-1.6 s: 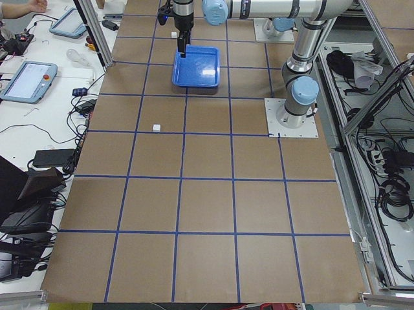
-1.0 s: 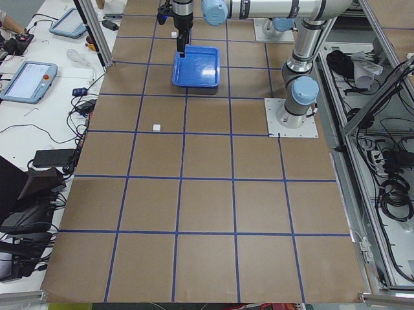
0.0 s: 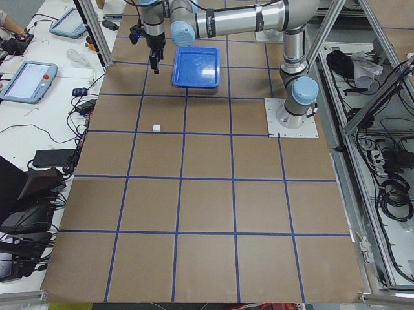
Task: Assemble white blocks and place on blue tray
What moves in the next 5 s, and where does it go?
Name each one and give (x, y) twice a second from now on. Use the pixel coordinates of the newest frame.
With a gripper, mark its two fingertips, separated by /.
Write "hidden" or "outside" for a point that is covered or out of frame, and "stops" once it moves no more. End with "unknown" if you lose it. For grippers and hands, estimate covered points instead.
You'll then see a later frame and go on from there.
white block: (157, 128) (157, 128) (157, 128) (157, 128) (157, 128) (157, 128) (156, 127) (156, 126) (159, 110) (175, 82) (186, 68)
robot's left gripper: (157, 75)/(161, 62) (140, 106)/(143, 92) (137, 121)/(141, 108) (146, 131)/(150, 118) (152, 135)/(156, 122) (153, 134)/(156, 121) (154, 131)/(155, 125) (153, 129)/(154, 124) (153, 112)/(154, 107) (170, 78)/(172, 74) (187, 69)/(187, 65)
robot's right gripper: outside outside (182, 8)/(170, 5) (179, 16)/(167, 14) (178, 20)/(166, 19) (179, 26)/(166, 25) (179, 29)/(167, 29) (180, 33)/(167, 34) (180, 34)/(168, 35) (179, 36)/(170, 36) (177, 37)/(172, 37)

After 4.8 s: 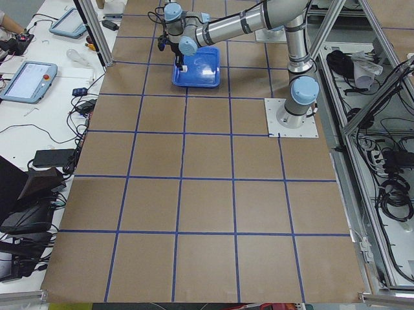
white block: (184, 68) (189, 67) (194, 65) (197, 66) hidden hidden hidden hidden hidden hidden hidden
robot's left gripper: (181, 71)/(182, 67) (189, 69)/(189, 65) (192, 67)/(192, 63) (195, 68)/(195, 64) (192, 69)/(192, 59) (183, 75)/(183, 65) (186, 75)/(186, 73) (188, 75)/(188, 75) stops
robot's right gripper: (178, 37)/(171, 37) (177, 36)/(172, 36) (178, 31)/(173, 31) (179, 32)/(174, 32) (185, 33)/(179, 34) (189, 40)/(184, 40) (195, 49)/(189, 49) (197, 55)/(192, 55) (198, 60)/(192, 60) stops

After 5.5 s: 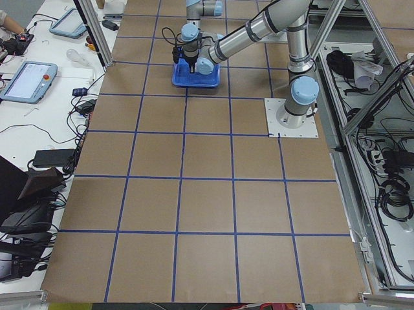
robot's left gripper: (193, 73)/(192, 73) (193, 73)/(193, 73) (194, 74)/(194, 73) (195, 73)/(195, 73) (195, 73)/(195, 73) (195, 73)/(195, 73) (195, 73)/(195, 72) (196, 72)/(196, 72) (193, 69)/(193, 69) (183, 70)/(183, 69) (170, 69)/(170, 69)
robot's right gripper: (197, 64)/(192, 64) (198, 64)/(192, 64) (199, 65)/(193, 65) (201, 67)/(195, 68) (202, 66)/(193, 67) (202, 60)/(188, 59) (200, 53)/(187, 51) (197, 33)/(188, 31) (191, 12)/(187, 8) outside outside

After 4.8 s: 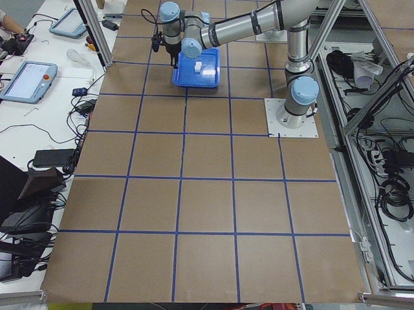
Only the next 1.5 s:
robot's left gripper: (177, 69)/(177, 69) (165, 68)/(165, 67) (170, 53)/(173, 46) (174, 52)/(178, 42)

